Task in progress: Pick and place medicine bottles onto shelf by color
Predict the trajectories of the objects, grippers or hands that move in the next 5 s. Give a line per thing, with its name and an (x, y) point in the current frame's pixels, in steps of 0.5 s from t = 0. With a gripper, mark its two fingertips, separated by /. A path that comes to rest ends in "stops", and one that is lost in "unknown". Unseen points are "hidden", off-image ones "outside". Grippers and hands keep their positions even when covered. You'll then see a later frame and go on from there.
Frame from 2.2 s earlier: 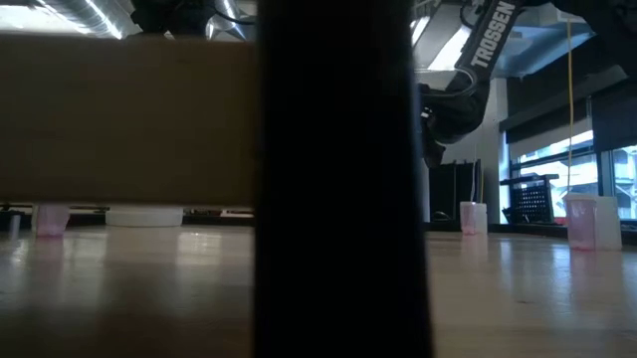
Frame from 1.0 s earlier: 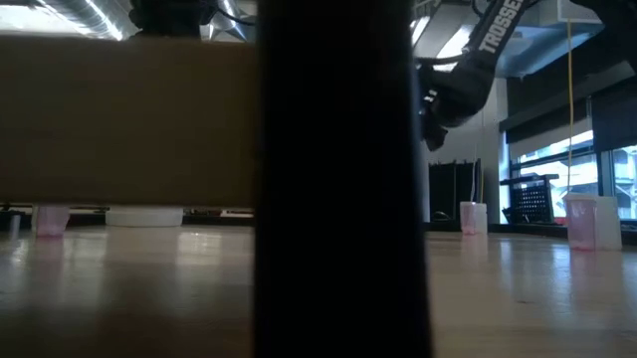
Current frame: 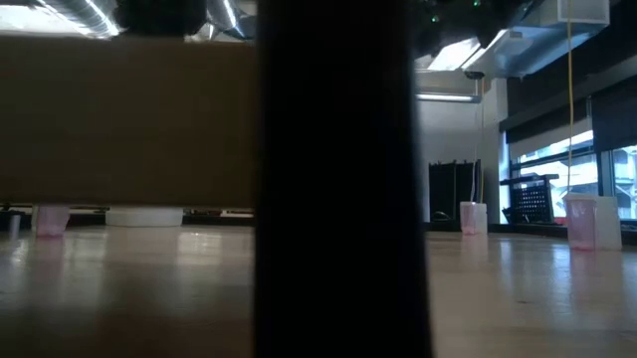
left gripper: (149, 115)/(173, 115) (112, 112)/(142, 112) (78, 121)/(115, 121) (48, 135)/(90, 135) (38, 164)/(82, 164) (36, 185)/(80, 185) (39, 192)/(77, 192) (41, 195)/(75, 195) (42, 195)/(75, 195) (42, 195)/(75, 195) (57, 144)/(92, 144)
right gripper: (380, 62)/(396, 64) (371, 50)/(387, 52) (358, 36)/(375, 38) (346, 20)/(364, 22) outside outside outside outside outside outside outside

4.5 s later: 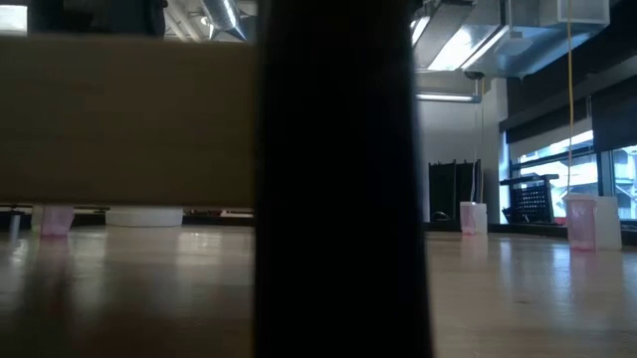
pink medicine bottle: (58, 207) hidden (104, 12) hidden hidden hidden hidden hidden hidden hidden hidden
left gripper: (42, 195)/(75, 195) (57, 144)/(92, 144) (77, 46)/(115, 46) outside outside outside outside outside outside outside outside

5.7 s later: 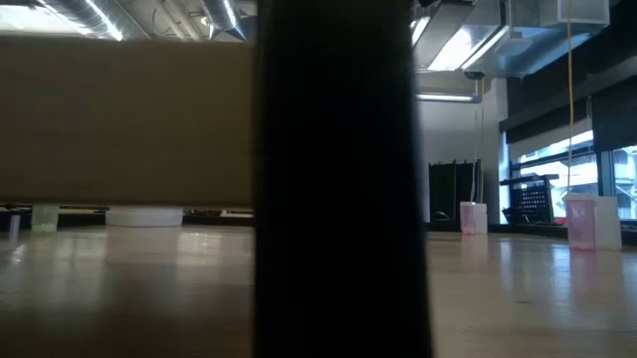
right gripper: outside outside outside (410, 54)/(431, 58) (452, 67)/(470, 73) (511, 93)/(532, 95) (555, 127)/(586, 123) (571, 168)/(606, 166) (572, 179)/(606, 177) (573, 188)/(607, 187) (576, 196)/(608, 194)

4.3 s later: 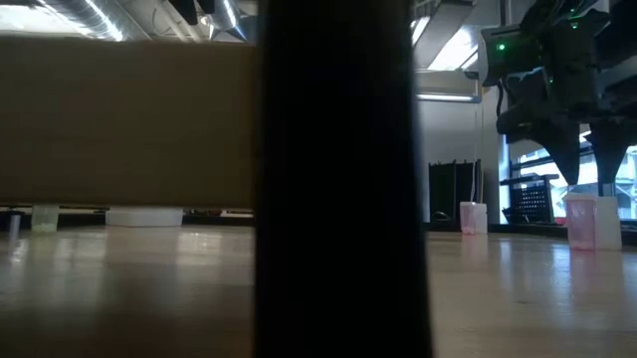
white medicine bottle: (605, 223) (605, 223) (605, 223) (602, 223) (585, 222) (573, 222) (578, 222) (570, 221) (550, 218) hidden hidden
right gripper: (572, 185)/(606, 184) (575, 193)/(608, 191) (577, 201)/(609, 198) (575, 210)/(608, 207) (559, 218)/(591, 213) (552, 219)/(584, 214) (562, 214)/(594, 211) (554, 212)/(584, 209) (537, 209)/(562, 206) (479, 176)/(502, 173) (394, 122)/(415, 120)

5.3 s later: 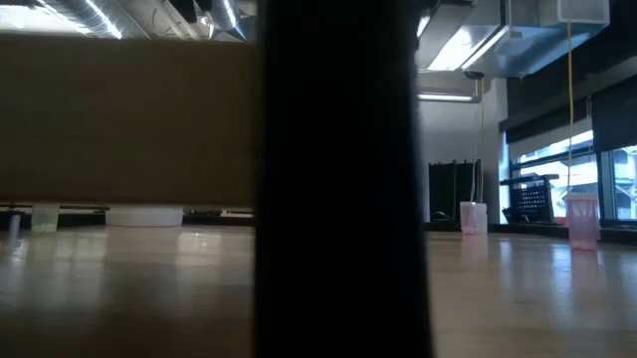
right gripper: (343, 89)/(363, 87) (326, 75)/(348, 74) (309, 60)/(332, 60) (309, 60)/(332, 60) outside outside outside outside outside outside outside

